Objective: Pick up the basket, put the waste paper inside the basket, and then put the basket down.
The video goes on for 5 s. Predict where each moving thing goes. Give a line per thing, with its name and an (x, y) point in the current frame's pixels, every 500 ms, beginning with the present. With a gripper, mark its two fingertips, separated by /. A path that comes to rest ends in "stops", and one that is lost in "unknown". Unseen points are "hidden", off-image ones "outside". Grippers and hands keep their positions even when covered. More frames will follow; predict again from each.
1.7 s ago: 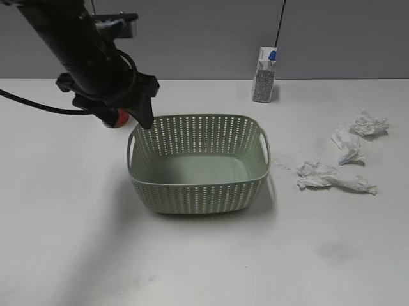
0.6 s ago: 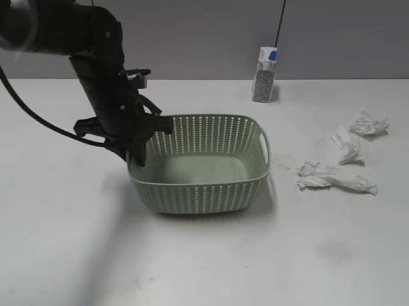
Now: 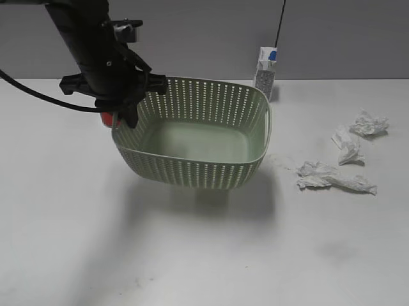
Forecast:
green perforated plastic basket: (192, 133) (197, 130) (202, 127) (202, 129) (199, 136) (197, 139) stops
long crumpled white paper: (335, 177) (335, 177) (335, 177) (335, 177) (335, 177) (337, 165) (292, 136) (215, 113) (185, 157) stops
crumpled white paper: (348, 146) (348, 146) (348, 146) (348, 146) (348, 146) hidden hidden (348, 146) (348, 146) (346, 146) (347, 116)
robot's left gripper: (132, 124)/(132, 124) (137, 126)/(137, 126) (141, 125)/(141, 125) (142, 123)/(142, 123) (137, 130)/(137, 130) stops
robot's right gripper: outside outside outside (400, 113)/outside (326, 176)/(348, 165) (329, 179)/(334, 177) (299, 68)/(300, 68) (208, 99)/(233, 81) (308, 77)/(341, 69) (330, 161)/(357, 152) (341, 127)/(341, 127)

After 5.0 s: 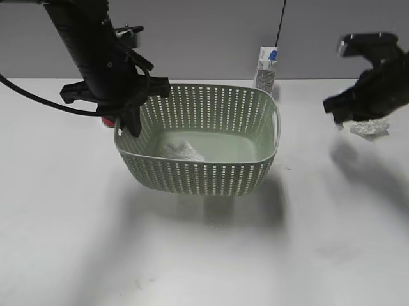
green perforated plastic basket: (197, 139) (198, 138) (199, 137) (198, 137) (198, 138) (198, 137) (199, 136) (199, 135) (201, 126) (188, 125) (177, 139)
long crumpled white paper: (185, 157) (186, 155) (187, 154) (187, 154) (186, 154) (186, 154) (187, 153) (188, 152) (191, 146) (181, 143) (169, 154)
crumpled white paper: (348, 113) (267, 129) (207, 141) (208, 141) (209, 141) (208, 141) (207, 140) (206, 140) (207, 133) (196, 130) (185, 143)
crumpled white paper ball: (369, 125) (369, 125) (369, 126) (368, 128) (367, 131) (331, 131) (278, 130) (225, 130) (220, 121) (206, 120) (193, 135)
robot's left gripper: (135, 132)/(135, 132) (136, 131)/(136, 131) (136, 130)/(136, 130) (136, 130)/(136, 130) (136, 131)/(136, 131) (136, 131)/(136, 131) (137, 129)/(137, 129) (137, 129)/(137, 129) (143, 119)/(143, 119) (121, 115)/(121, 115) (126, 144)/(129, 144)
robot's right gripper: (338, 115)/(338, 115) (239, 79)/(246, 75) (309, 49)/(344, 34) (345, 105)/(373, 94) (350, 133)/(377, 130) (359, 122)/(361, 122) (256, 50)/(257, 49) (225, 95)/(252, 73) (376, 78)/outside (380, 111)/outside (403, 147)/outside

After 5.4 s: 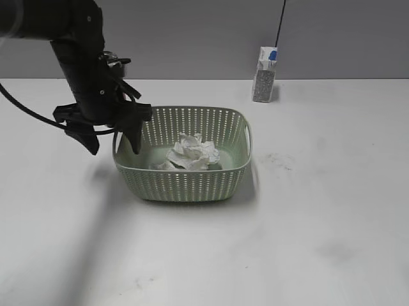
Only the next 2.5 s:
green perforated plastic basket: (183, 154) (144, 155) (136, 154) stops
long crumpled white paper: (174, 168) (143, 170) (135, 170) stops
crumpled white paper: (189, 157) (161, 158) (153, 159) stops
crumpled white paper ball: (199, 149) (170, 149) (162, 150) stops
robot's left gripper: (101, 149)/(137, 151) (30, 113)/(65, 120) outside outside outside outside

